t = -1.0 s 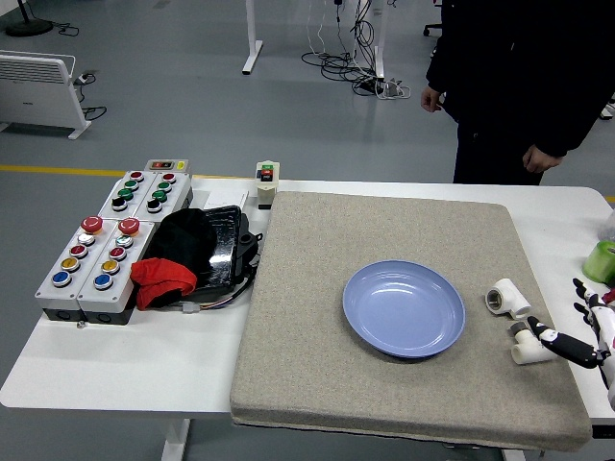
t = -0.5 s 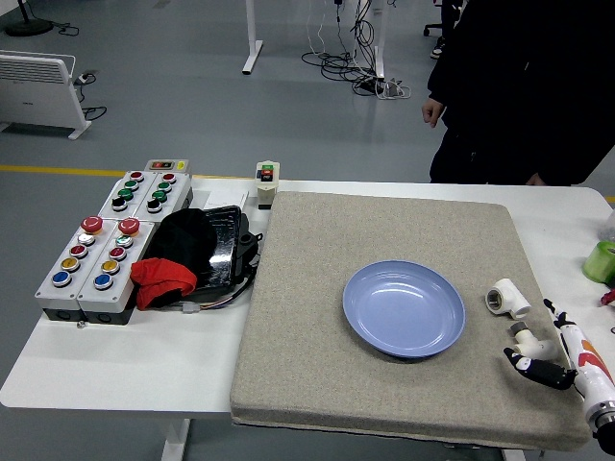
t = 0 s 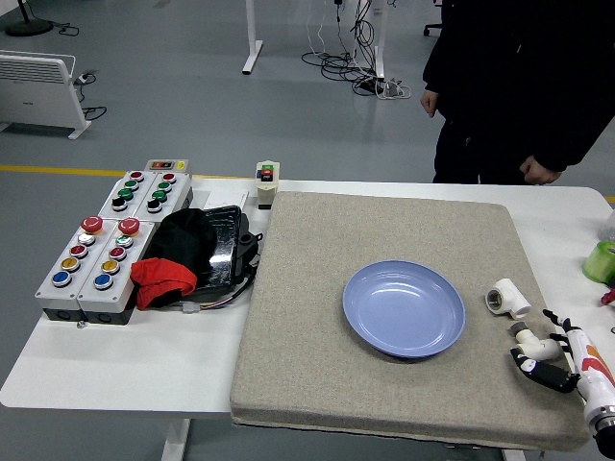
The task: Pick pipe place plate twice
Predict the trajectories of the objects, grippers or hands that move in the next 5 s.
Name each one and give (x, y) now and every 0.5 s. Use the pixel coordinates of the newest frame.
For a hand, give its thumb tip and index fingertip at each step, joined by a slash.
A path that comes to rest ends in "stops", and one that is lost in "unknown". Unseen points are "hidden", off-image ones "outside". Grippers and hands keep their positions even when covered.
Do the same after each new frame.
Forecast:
white pipe tee with protruding metal valve: (536, 344) (542, 337) (510, 297) (427, 302) (414, 326) stops
white pipe tee with threaded socket: (507, 299) (506, 301) (506, 301) (506, 301) (506, 301) (506, 301) (506, 301) (507, 301) (507, 297) (471, 276) (400, 276)
right five-fingered robot hand: (512, 351)/(544, 311) (527, 341)/(538, 316) (496, 306)/(505, 280) (417, 312)/(419, 280) (411, 327)/(417, 275) (448, 304)/(465, 250) (483, 306)/(500, 260) (488, 315)/(497, 277) (488, 310)/(495, 273) (453, 291)/(457, 252) (387, 293)/(386, 249)
human hand on the left: (432, 116)/(427, 110) (429, 113)/(424, 107) (445, 115)/(439, 109) outside outside outside outside outside outside outside outside
human hand on the right: (521, 170)/(527, 180) (559, 151)/(562, 157) (583, 154)/(584, 159) (575, 161)/(566, 160) outside outside (580, 185)/(590, 192) outside outside outside outside

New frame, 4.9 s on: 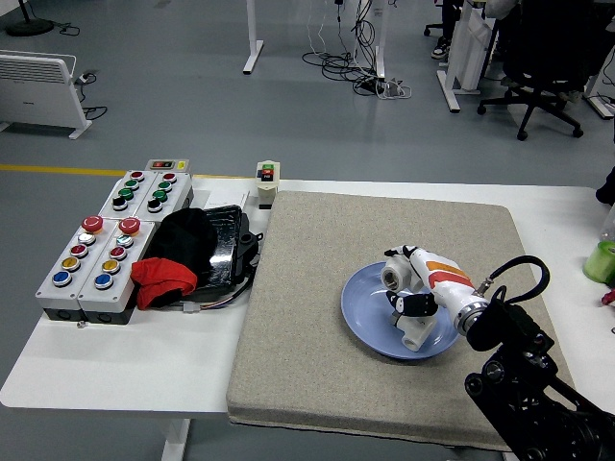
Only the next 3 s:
white pipe tee with threaded socket: (402, 275) (392, 282) (392, 282) (392, 282) (392, 282) (392, 282) (413, 293)
right five-fingered robot hand: (388, 293)/(385, 253) (384, 293)/(387, 235) (436, 229)/(473, 175) (560, 244)/(565, 210) (612, 251)/(606, 221) (613, 259)/(612, 218) (613, 266)/(612, 222)
human hand on the left: outside outside outside outside outside (460, 242)/(415, 239) (448, 306)/(410, 304)

